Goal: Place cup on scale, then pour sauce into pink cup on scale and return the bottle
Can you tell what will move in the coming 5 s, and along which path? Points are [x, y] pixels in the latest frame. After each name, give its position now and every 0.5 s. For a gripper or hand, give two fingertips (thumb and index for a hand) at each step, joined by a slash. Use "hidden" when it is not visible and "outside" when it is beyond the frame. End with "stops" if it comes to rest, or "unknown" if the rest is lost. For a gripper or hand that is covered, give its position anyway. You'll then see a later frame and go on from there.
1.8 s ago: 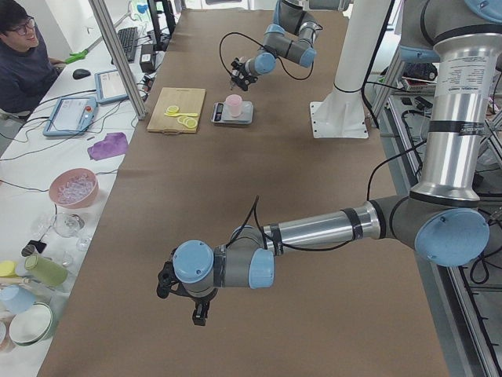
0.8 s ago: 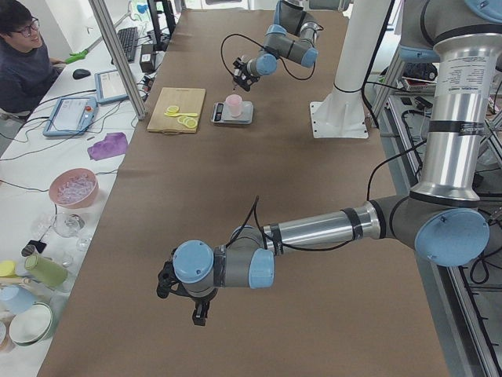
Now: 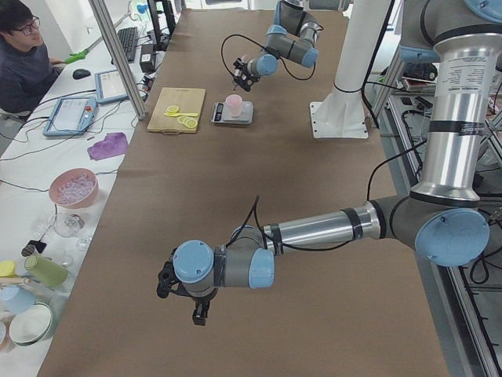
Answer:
clear glass sauce bottle: [242, 69] [243, 69] [244, 70] [245, 70] [247, 71] [249, 71] [247, 68] [244, 61] [241, 58] [239, 62] [237, 67]
right black gripper: [236, 71]/[244, 82] [237, 71]/[244, 82] [237, 71]/[245, 82] [238, 70]/[246, 82] [240, 69]/[251, 79] [242, 68]/[255, 77] [241, 64]/[255, 71] [237, 56]/[252, 63] [234, 52]/[249, 58] [231, 57]/[247, 61] [229, 61]/[244, 65]
human hand on the left: outside outside outside [67, 55]/[71, 59] [65, 57]/[69, 60] [63, 59]/[67, 62] [62, 59]/[66, 63] [63, 59]/[66, 62] [61, 57]/[64, 60] [44, 42]/[48, 42] [27, 27]/[31, 23]

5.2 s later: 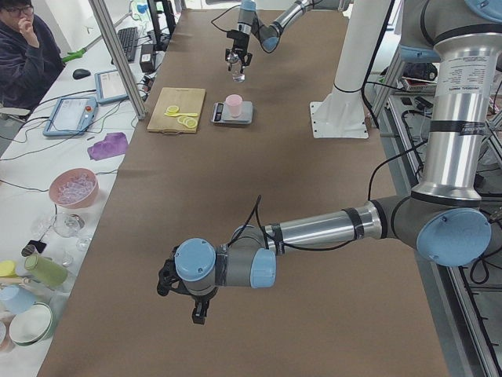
human hand on the left: [21, 22]/[25, 16] [44, 64]/[49, 64] [53, 80]/[57, 83] [53, 81]/[56, 83] [53, 81]/[56, 83] [55, 72]/[60, 74] [58, 59]/[65, 60] [62, 46]/[70, 46] [66, 43]/[77, 42] [71, 41]/[83, 40] [66, 46]/[77, 48]

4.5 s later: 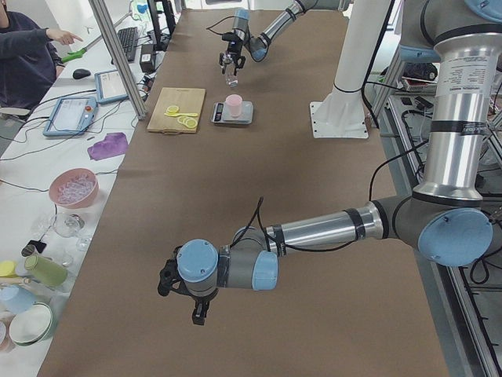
human hand on the left: [71, 41]/[83, 40] [66, 46]/[77, 48] [62, 52]/[71, 56] [57, 57]/[64, 64] [35, 55]/[41, 62] [13, 52]/[17, 61] [8, 72]/[12, 79] [6, 97]/[10, 102] stops
human hand on the right: [61, 67]/[58, 75] outside outside outside outside [54, 75]/[53, 82] stops

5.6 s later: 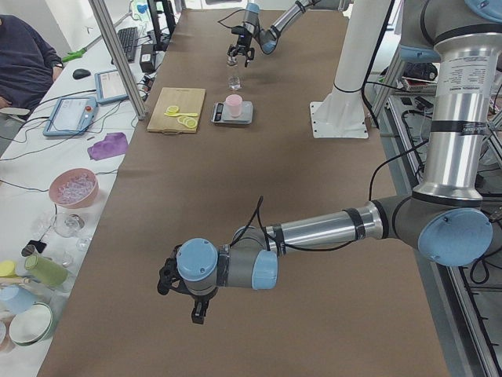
left black gripper: [198, 324]/[199, 316] [199, 325]/[201, 317] [201, 326]/[203, 318] [201, 325]/[203, 318] [203, 326]/[204, 318] [206, 327]/[207, 319] [209, 328]/[210, 320] [205, 321]/[206, 314] [209, 308]/[210, 301] [218, 293]/[219, 286] [223, 290]/[223, 284]
right black gripper: [230, 60]/[246, 64] [227, 51]/[238, 55] [223, 42]/[229, 46] [222, 31]/[225, 29] [227, 23]/[229, 20] [235, 18]/[236, 14] [242, 12]/[243, 9] [246, 12]/[246, 9] stops
human hand on the left: [6, 99]/[11, 104] [6, 99]/[11, 104] [6, 99]/[11, 104] [6, 99]/[11, 104] [6, 99]/[11, 104] [6, 99]/[11, 104] [6, 99]/[11, 104] [12, 87]/[17, 93] [31, 73]/[37, 78] [55, 61]/[62, 64] [63, 56]/[70, 58]

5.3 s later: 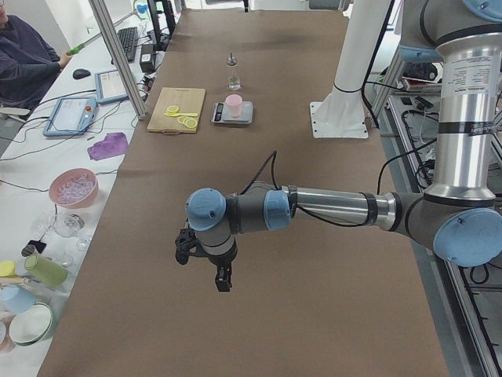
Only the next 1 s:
green-handled reacher tool: [92, 39] [67, 28] [45, 17]
human hand on the left: [64, 53]/[71, 56] [51, 45]/[59, 46] [39, 38]/[47, 37]

